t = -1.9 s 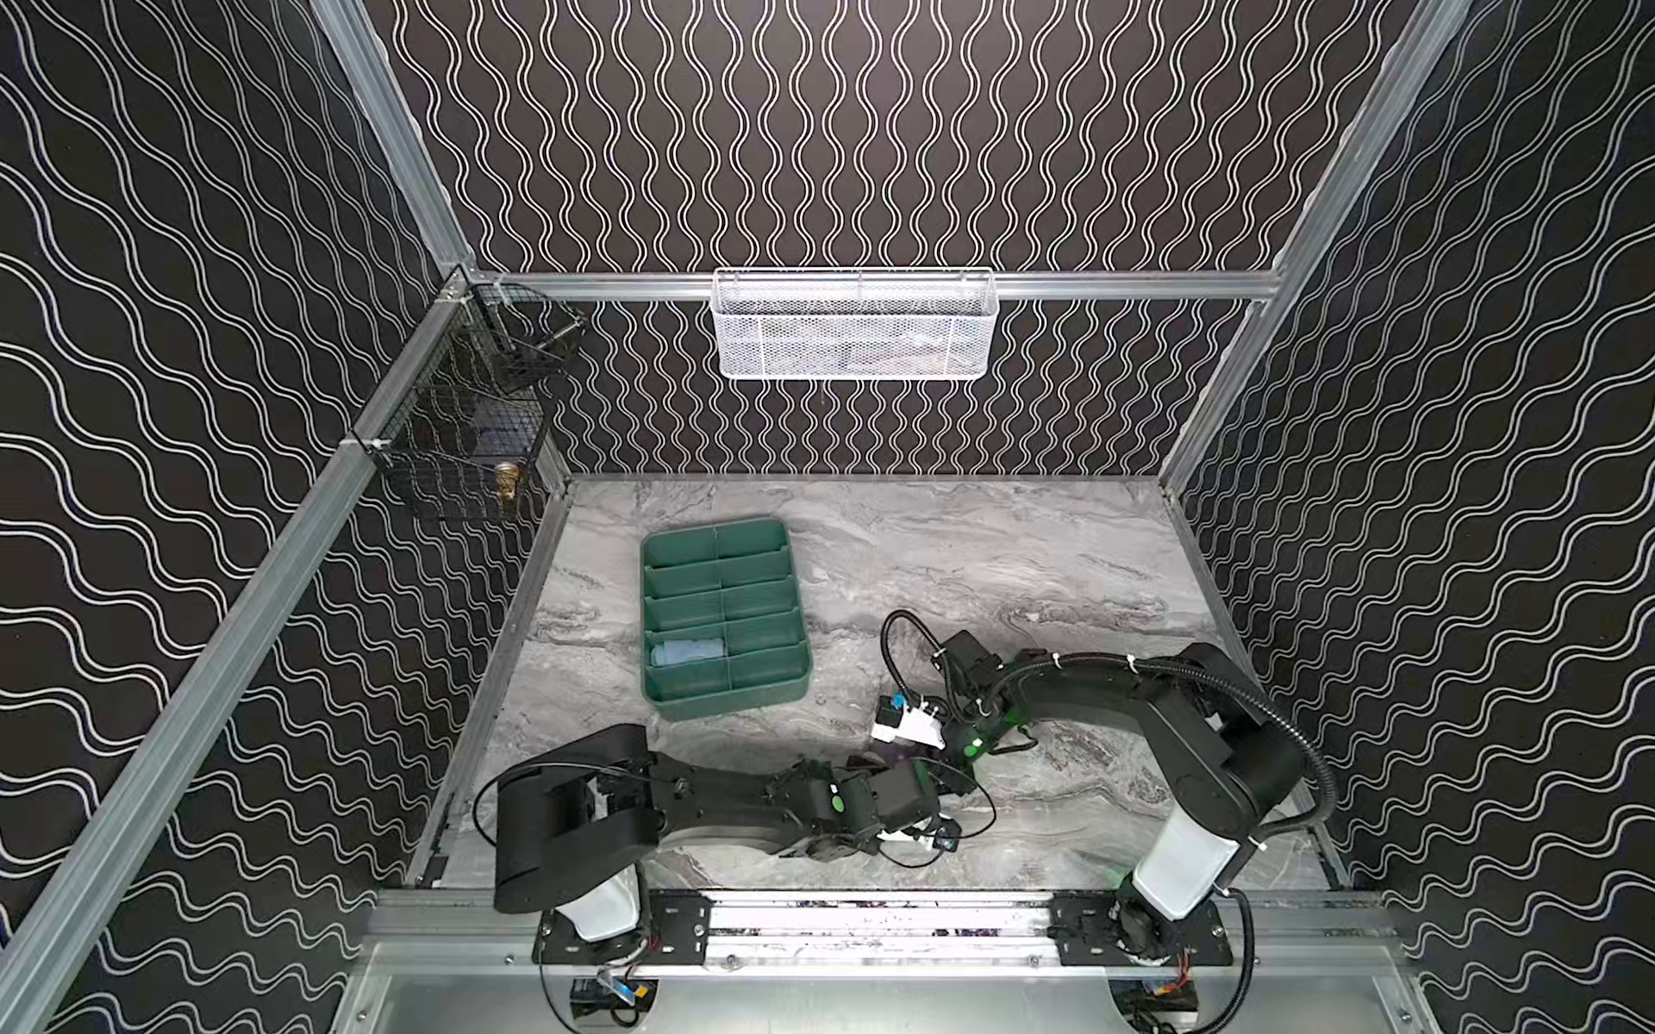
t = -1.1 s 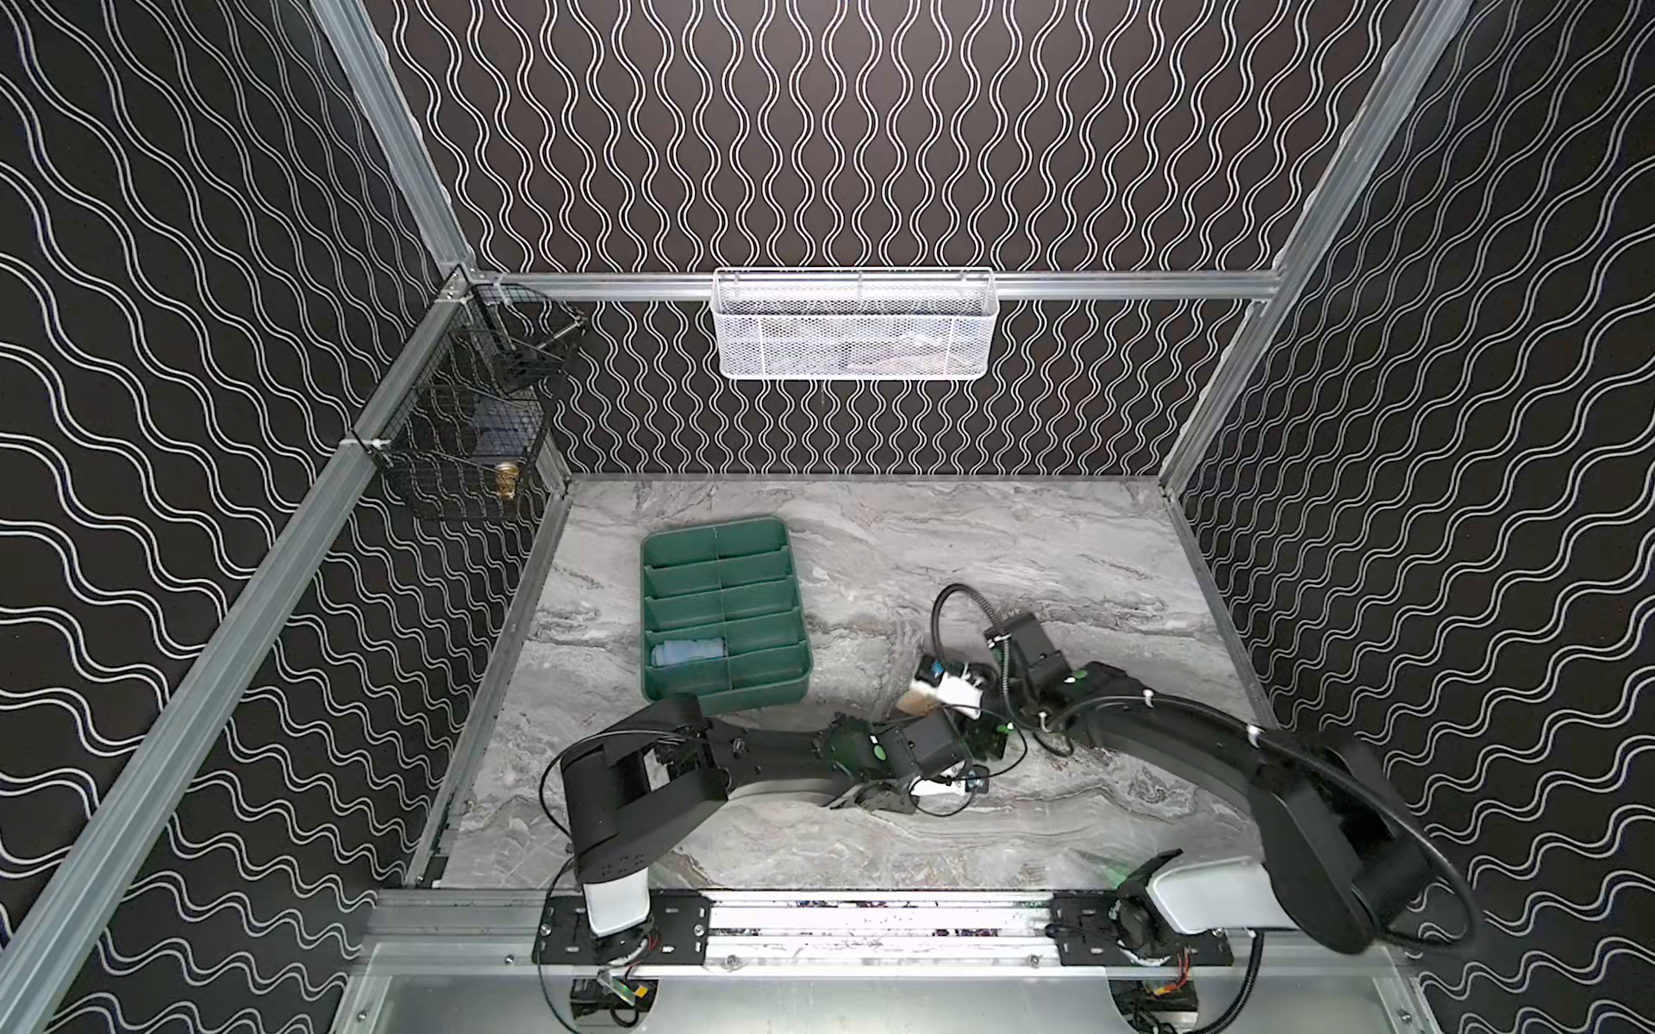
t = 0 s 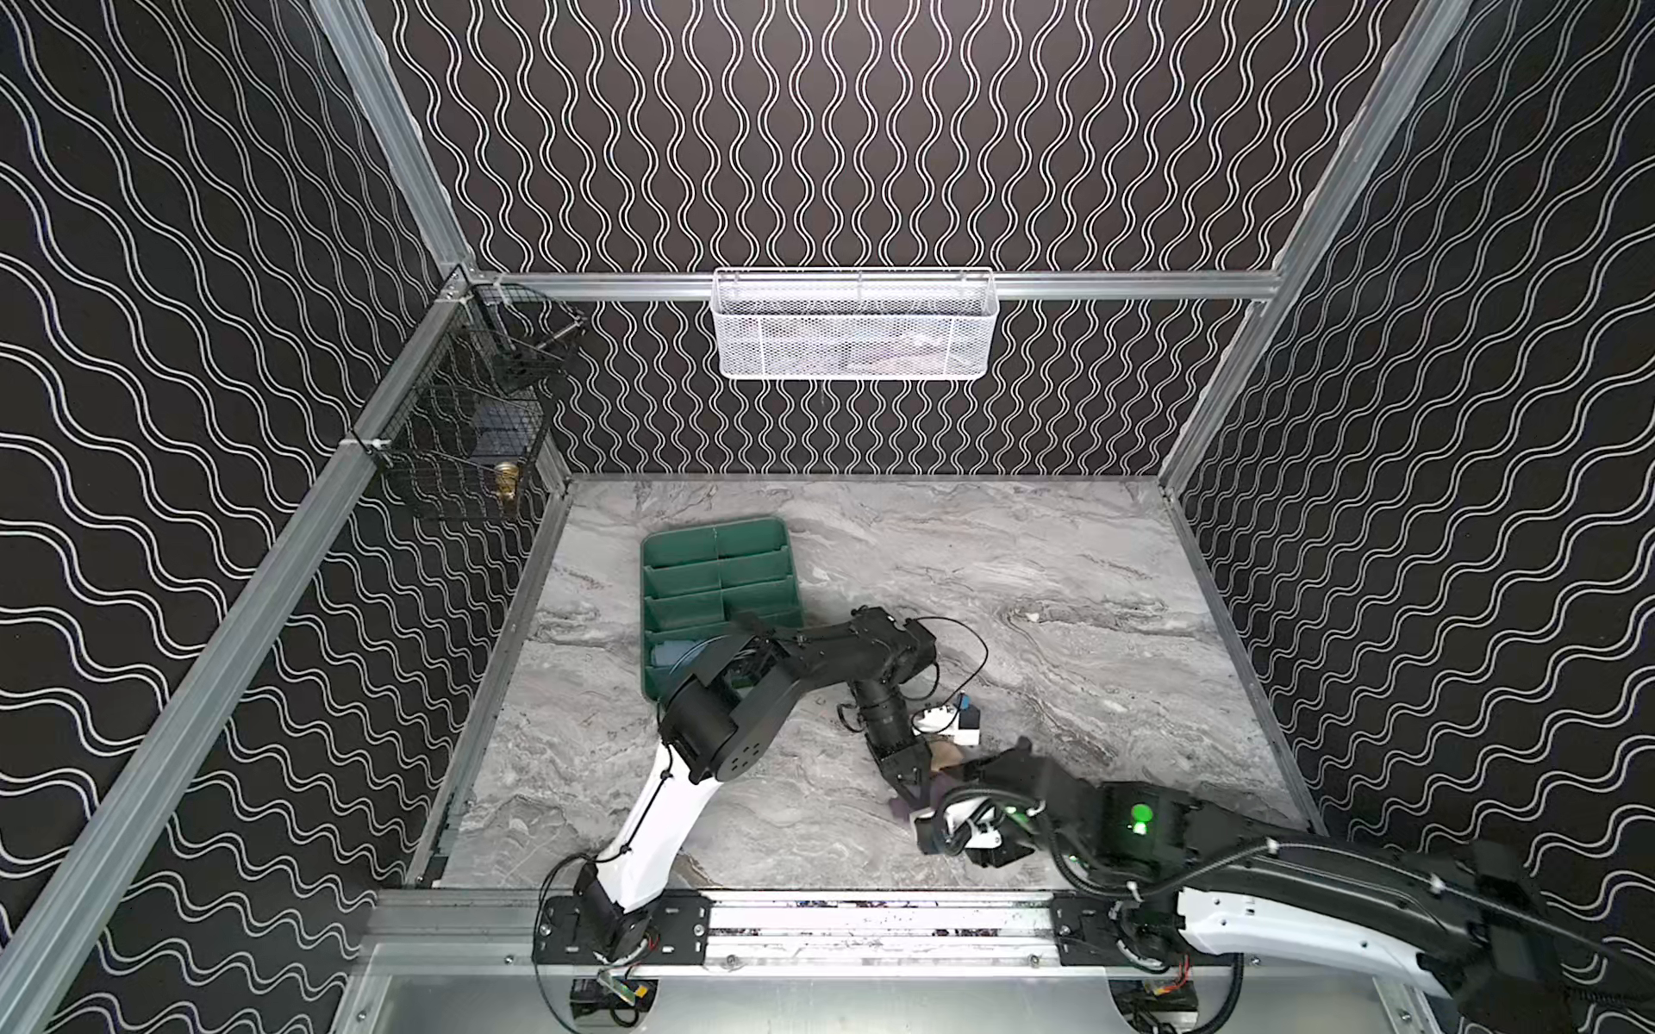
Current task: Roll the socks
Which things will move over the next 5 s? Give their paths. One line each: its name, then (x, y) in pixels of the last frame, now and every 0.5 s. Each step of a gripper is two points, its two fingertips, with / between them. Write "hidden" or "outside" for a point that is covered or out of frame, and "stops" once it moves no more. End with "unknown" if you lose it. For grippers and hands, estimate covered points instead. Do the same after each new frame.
purple sock roll: (931, 773) (915, 783) (898, 781) (888, 777) (889, 769) (890, 763) (892, 756) (887, 744) hidden hidden (900, 716)
robot's left gripper: (918, 806)/(920, 810) (907, 818)/(910, 820) (883, 778)/(891, 790) (770, 594)/(796, 618) (763, 593)/(785, 631) (865, 745)/(857, 793) (880, 763)/(873, 794) (876, 755)/(875, 760) (872, 743)/(871, 748) stops
robot's right gripper: (951, 818)/(943, 768) (934, 816)/(925, 777) (914, 800)/(912, 791) (903, 799)/(902, 789) (902, 795)/(901, 787) (899, 794)/(899, 788) (899, 794)/(899, 788) (900, 786)/(900, 780) (922, 739)/(928, 704) (994, 615)/(1027, 589) (949, 719)/(963, 676)

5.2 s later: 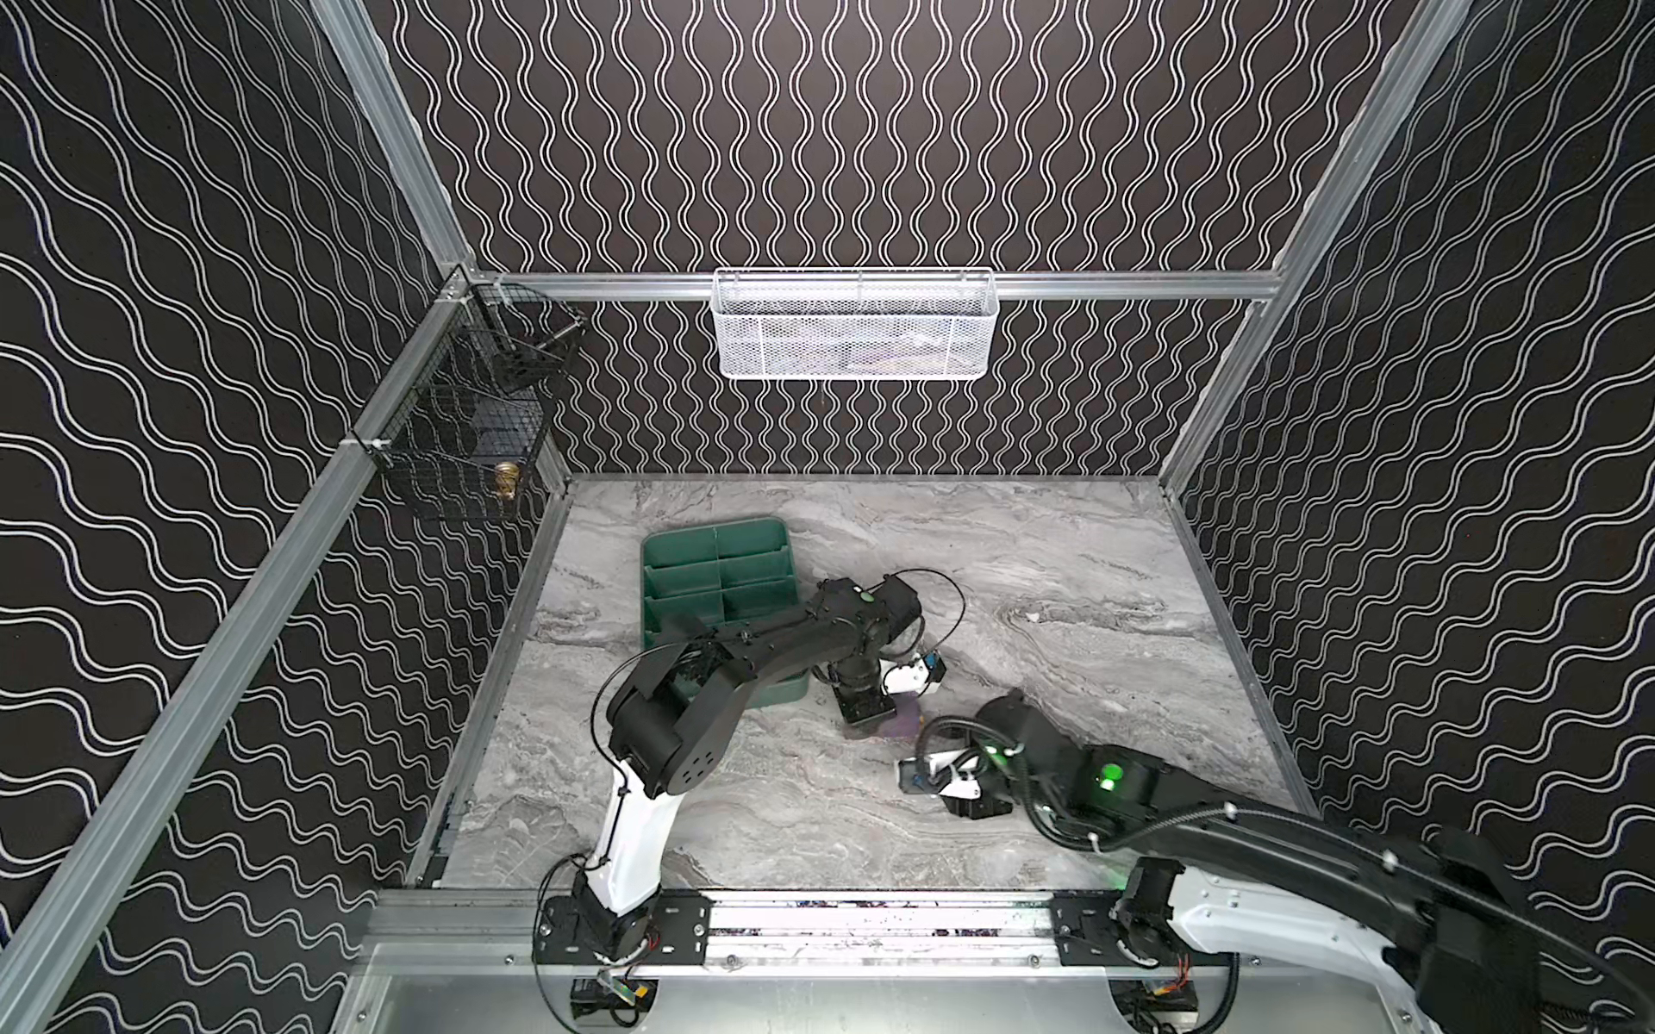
purple sock roll: (900, 716) (890, 724) (890, 729) (890, 729) (890, 736) (895, 744) (892, 732) (851, 631) (753, 602) (760, 620) (823, 658)
green divided tray: (724, 615) (724, 615) (724, 615) (724, 615) (724, 615) (724, 615) (724, 615) (724, 615) (724, 615) (732, 615) (793, 636)
robot's left gripper: (868, 734)/(870, 738) (870, 736)/(871, 740) (878, 745)/(879, 749) (875, 742)/(880, 751) (872, 726)/(883, 746) (841, 660)/(856, 685) (701, 598)/(740, 631) (653, 628)/(693, 649) (643, 609)/(684, 628) (653, 611)/(691, 631) (668, 620)/(702, 641)
robot's right gripper: (933, 774)/(930, 730) (905, 741)/(900, 700) (905, 745)/(897, 714) (902, 738)/(899, 722) (900, 753)/(897, 736) (909, 763)/(908, 747) (907, 749)/(907, 735) (865, 651)/(866, 634) (769, 612)/(769, 596) (781, 628)/(780, 613) (854, 672)/(852, 657)

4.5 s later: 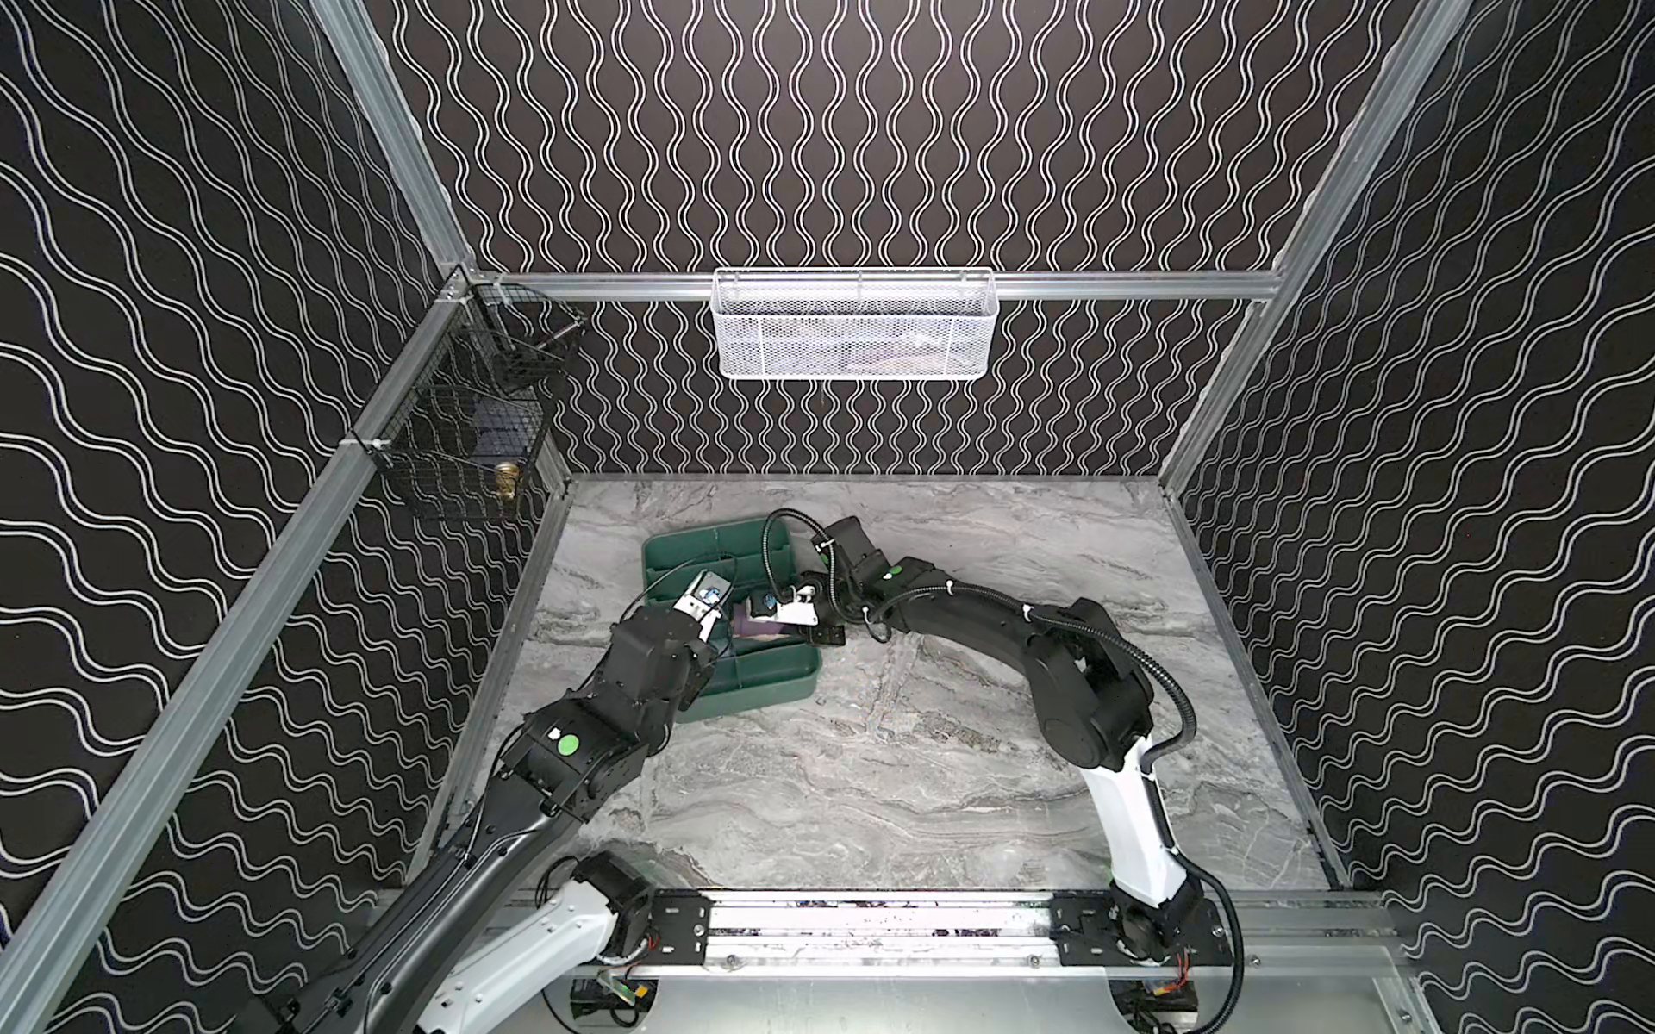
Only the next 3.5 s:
purple sock roll: (760, 620) (823, 658) (870, 678) (886, 673) stops
green divided tray: (732, 615) (793, 636) (840, 649) (856, 647) stops
robot's left gripper: (653, 611)/(691, 631) (668, 620)/(702, 641) (676, 629)/(710, 651) (709, 631)/(740, 657) (706, 617)/(739, 643) (650, 573)/(722, 593) (612, 639)/(674, 640) (640, 633)/(700, 637)
robot's right gripper: (781, 628)/(780, 613) (854, 672)/(852, 657) (892, 685)/(889, 671) (901, 694)/(899, 682) (899, 665)/(892, 629) (979, 575)/(1023, 531) (1111, 637)/(1172, 649) (1071, 625)/(1132, 629)

